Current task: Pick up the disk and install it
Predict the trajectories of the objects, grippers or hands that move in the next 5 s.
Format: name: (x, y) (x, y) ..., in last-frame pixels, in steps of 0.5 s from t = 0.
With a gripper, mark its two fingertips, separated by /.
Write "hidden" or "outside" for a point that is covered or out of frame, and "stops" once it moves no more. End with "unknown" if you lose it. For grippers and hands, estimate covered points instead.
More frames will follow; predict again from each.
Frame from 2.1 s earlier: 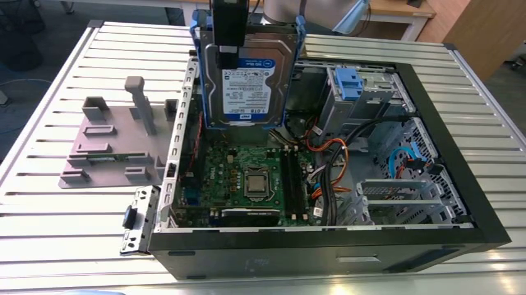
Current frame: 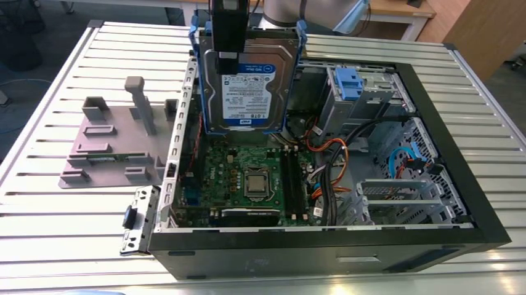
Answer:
hard disk in blue caddy: (247, 84) (247, 86) (247, 87) (247, 88) (247, 89) (247, 90) (247, 91) (247, 92) stops
gripper: (228, 58)/(228, 73) (228, 59)/(228, 74) (228, 60)/(228, 75) (228, 61)/(228, 76) (228, 62)/(228, 78) (228, 63)/(228, 79) (228, 64)/(228, 80) (228, 65)/(228, 81) stops

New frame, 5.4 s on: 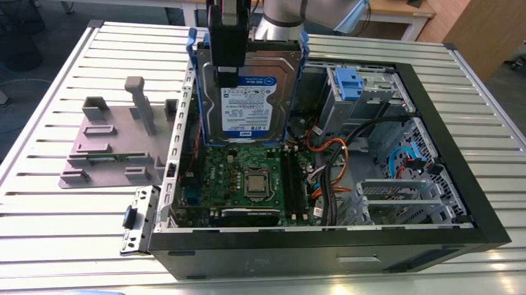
hard disk in blue caddy: (247, 96) (247, 97) (247, 98) (247, 99) (249, 99) (251, 99) (253, 100) (256, 100) (259, 100) (261, 100) (263, 100)
gripper: (227, 69)/(227, 85) (227, 71)/(227, 87) (227, 72)/(227, 89) (227, 73)/(227, 89) (229, 73)/(229, 89) (232, 73)/(232, 89) (235, 73)/(235, 89) (238, 73)/(238, 89) (240, 73)/(241, 90) (243, 73)/(243, 90) (245, 73)/(246, 90)

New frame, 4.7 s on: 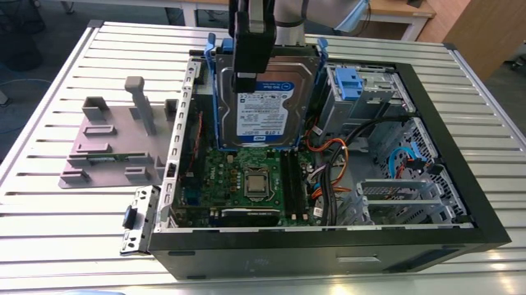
hard disk in blue caddy: (262, 100) (264, 100) (267, 101) (269, 101) (271, 101) (274, 102) (276, 102) (278, 102) (280, 102) stops
gripper: (244, 73)/(244, 90) (246, 73)/(246, 90) (248, 74)/(249, 90) (250, 74)/(251, 90) (252, 74)/(253, 90) (254, 74)/(256, 90) (256, 74)/(258, 91) (259, 74)/(260, 91) (261, 74)/(262, 91) (263, 75)/(265, 91) (265, 75)/(267, 91)

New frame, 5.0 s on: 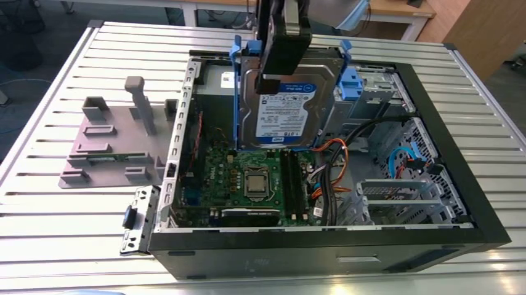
hard disk in blue caddy: (284, 102) (287, 102) (289, 102) (291, 102) (293, 102) (296, 103) (298, 103) (300, 103) (302, 103) (305, 104) (307, 104)
gripper: (265, 75)/(267, 91) (267, 75)/(269, 91) (270, 75)/(272, 91) (272, 75)/(274, 91) (274, 75)/(277, 92) (276, 76)/(279, 92) (279, 76)/(281, 92) (281, 76)/(284, 92) (283, 76)/(286, 92) (285, 76)/(288, 92) (287, 76)/(291, 93)

